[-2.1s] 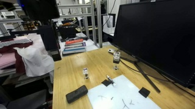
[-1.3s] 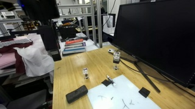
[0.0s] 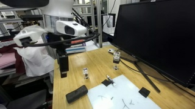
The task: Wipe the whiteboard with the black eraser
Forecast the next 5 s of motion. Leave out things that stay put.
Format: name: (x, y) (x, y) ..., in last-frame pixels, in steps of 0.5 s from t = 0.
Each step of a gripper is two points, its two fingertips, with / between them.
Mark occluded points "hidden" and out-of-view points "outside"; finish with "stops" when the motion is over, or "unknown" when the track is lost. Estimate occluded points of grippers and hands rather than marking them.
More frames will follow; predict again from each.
black eraser: (77, 94) (77, 94) (77, 94) (77, 94) (77, 94) (77, 94) (79, 95) (83, 97) (87, 99) (89, 99) (91, 98)
gripper: (65, 76)/(62, 65) (72, 88)/(68, 77) (75, 94)/(70, 82) (76, 97)/(71, 86) (80, 98)/(74, 88) (80, 96)/(76, 91) (80, 96)/(77, 91) (84, 96)/(81, 91) (91, 101)/(87, 95) (95, 100)/(89, 95) (95, 100)/(89, 95)

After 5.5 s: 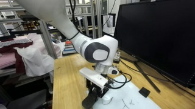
black eraser: (92, 97) (104, 105) (116, 108) (114, 106) (107, 103) (103, 100) hidden hidden hidden (121, 99) hidden
gripper: (96, 100)/(90, 96) outside/(101, 103) outside outside/(108, 104) (106, 102)/(99, 97) outside/(103, 104) outside outside outside (125, 105)/(117, 99) (120, 100)/(113, 95)

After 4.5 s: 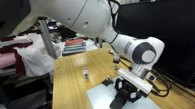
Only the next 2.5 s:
black eraser: (121, 99) hidden hidden hidden hidden (93, 96)
gripper: (124, 105)/(117, 98) (120, 100)/(113, 95) outside/(126, 108) outside outside (104, 105)/(98, 99)

